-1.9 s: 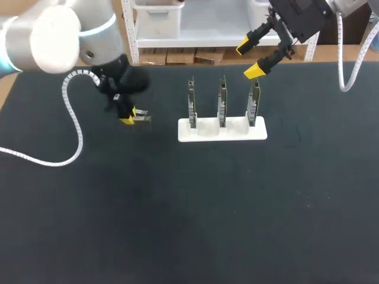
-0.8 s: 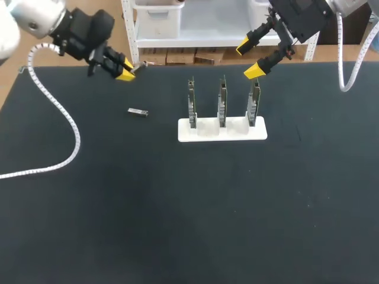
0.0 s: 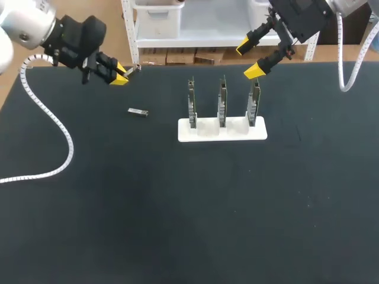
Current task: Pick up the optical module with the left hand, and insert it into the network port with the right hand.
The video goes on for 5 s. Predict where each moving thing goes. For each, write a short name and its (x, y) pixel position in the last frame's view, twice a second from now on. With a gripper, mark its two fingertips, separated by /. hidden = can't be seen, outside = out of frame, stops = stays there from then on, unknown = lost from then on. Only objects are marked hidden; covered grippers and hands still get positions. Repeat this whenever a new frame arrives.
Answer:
silver optical module: (132, 70) (148, 67) (165, 67) (184, 69) (201, 69) (213, 64) (213, 64) (213, 64) (221, 64) (230, 64) (234, 64)
robot's left gripper: (125, 77)/(125, 81) (136, 73)/(136, 77) (158, 73)/(158, 77) (174, 74)/(174, 78) (199, 78)/(199, 82) (210, 73)/(210, 77) (210, 72)/(210, 77) (210, 72)/(210, 77) (223, 67)/(223, 72) (228, 72)/(228, 77) (238, 73)/(238, 78)

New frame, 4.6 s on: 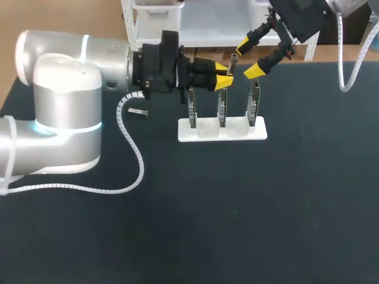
silver optical module: (232, 64) (234, 64) (237, 63) (239, 63) stops
robot's left gripper: (230, 74)/(230, 78) (237, 73)/(237, 77) (234, 73)/(235, 77) (237, 71)/(237, 76) stops
robot's right gripper: (247, 74)/(239, 52) (247, 74)/(239, 52) (247, 74)/(239, 52) (247, 74)/(239, 52) (247, 74)/(239, 52) (251, 74)/(244, 54) (246, 77)/(239, 52) (242, 74)/(235, 45) (242, 71)/(233, 44) (239, 71)/(229, 44) (239, 70)/(229, 44)

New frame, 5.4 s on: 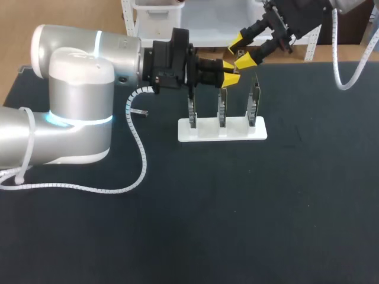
silver optical module: (239, 62) (237, 60) (236, 60) (236, 60) (236, 60) (236, 60) (236, 60) (233, 66) (231, 71) (232, 76) (230, 78)
robot's left gripper: (237, 72)/(238, 77) (237, 71)/(237, 75) (237, 65)/(239, 84) (237, 60)/(240, 89) (231, 51)/(233, 81) (213, 48)/(212, 76) (204, 44)/(204, 71) stops
robot's right gripper: (237, 64)/(231, 50) (235, 61)/(234, 56) (235, 59)/(233, 55) (235, 59)/(233, 55) (235, 59)/(233, 55) (235, 59)/(233, 55) (235, 59)/(233, 55) (234, 64)/(232, 60) (231, 72)/(230, 69) (230, 75)/(228, 72) (229, 76)/(227, 73)

